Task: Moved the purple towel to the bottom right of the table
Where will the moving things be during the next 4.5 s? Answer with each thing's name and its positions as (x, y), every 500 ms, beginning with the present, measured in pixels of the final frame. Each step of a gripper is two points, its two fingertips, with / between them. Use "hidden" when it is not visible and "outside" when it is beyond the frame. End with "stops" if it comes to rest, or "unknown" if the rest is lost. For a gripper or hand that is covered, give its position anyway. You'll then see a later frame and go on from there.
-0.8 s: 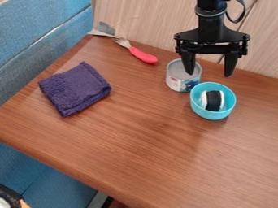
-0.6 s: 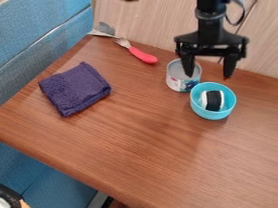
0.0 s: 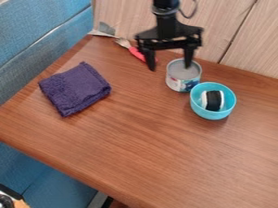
purple towel: (74, 88) (74, 88) (74, 88) (75, 88) (76, 88) (81, 90) (113, 96) (127, 118) (142, 141) (154, 158)
black robot gripper: (152, 71)/(187, 68) (108, 68)/(139, 59) (79, 79)/(107, 67) (70, 89)/(95, 76) (75, 99)/(96, 85) (79, 100)/(102, 86) (106, 107)/(133, 95) (118, 129)/(149, 121) (130, 152)/(165, 146) (139, 169)/(179, 166)

